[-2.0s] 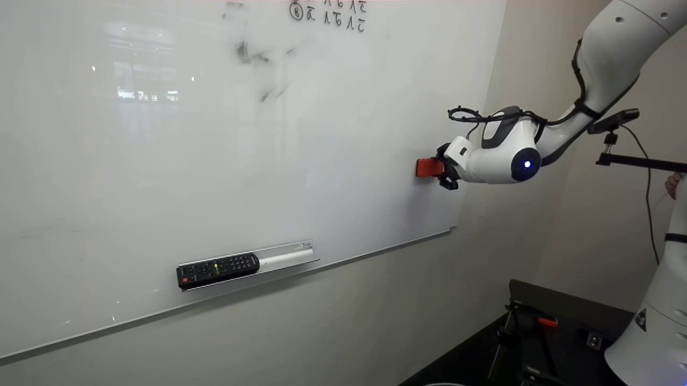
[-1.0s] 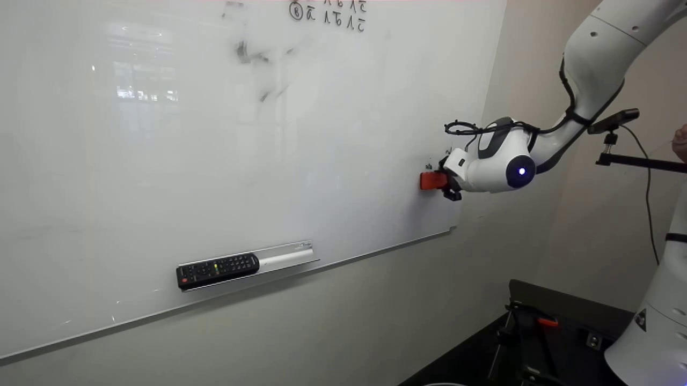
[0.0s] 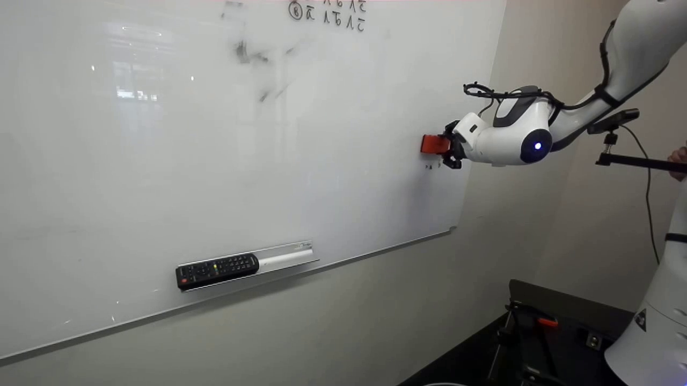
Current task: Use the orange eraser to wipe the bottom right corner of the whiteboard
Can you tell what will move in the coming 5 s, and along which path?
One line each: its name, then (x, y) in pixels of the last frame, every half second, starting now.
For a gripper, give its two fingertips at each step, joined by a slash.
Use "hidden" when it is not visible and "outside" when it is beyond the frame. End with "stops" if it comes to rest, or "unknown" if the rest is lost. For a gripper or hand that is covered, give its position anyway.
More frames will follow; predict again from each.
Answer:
orange eraser: (436, 145) (430, 165) (424, 185) (421, 192) (421, 176) (424, 159) (424, 163) (423, 176) (417, 192) (400, 201) (391, 205)
gripper: (440, 139)/(439, 154) (433, 160)/(434, 175) (427, 182)/(430, 197) (424, 186)/(428, 200) (425, 169)/(427, 184) (428, 151)/(429, 167) (428, 154)/(429, 169) (427, 169)/(430, 184) (421, 187)/(425, 201) (400, 193)/(406, 209) (391, 197)/(398, 213)

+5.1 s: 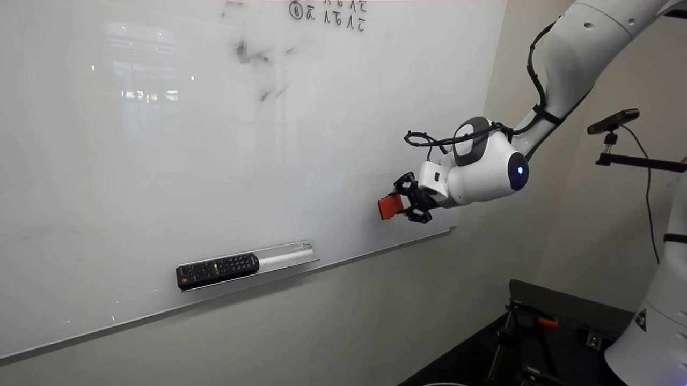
orange eraser: (391, 206) (376, 203) (350, 203) (343, 205) (338, 210) (333, 218) (330, 221) (332, 216) (325, 214) (314, 214) (304, 226)
gripper: (391, 197)/(398, 213) (379, 197)/(382, 215) (355, 200)/(352, 220) (348, 202)/(345, 223) (344, 210)/(336, 227) (338, 229)/(327, 241) (340, 231)/(328, 242) (337, 224)/(323, 229) (341, 211)/(327, 214) (329, 223)/(315, 226) (312, 233)/(296, 237)

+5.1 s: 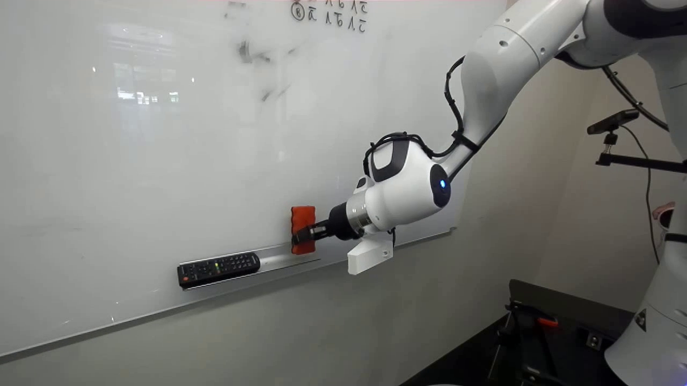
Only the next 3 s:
orange eraser: (303, 229) (299, 234) (294, 235) (289, 236) stops
gripper: (312, 237)/(296, 241) (308, 245)/(293, 249) (304, 243)/(288, 247) (301, 244)/(281, 250) (305, 243)/(277, 253) (314, 252)/(285, 261) (341, 242)/(313, 253)

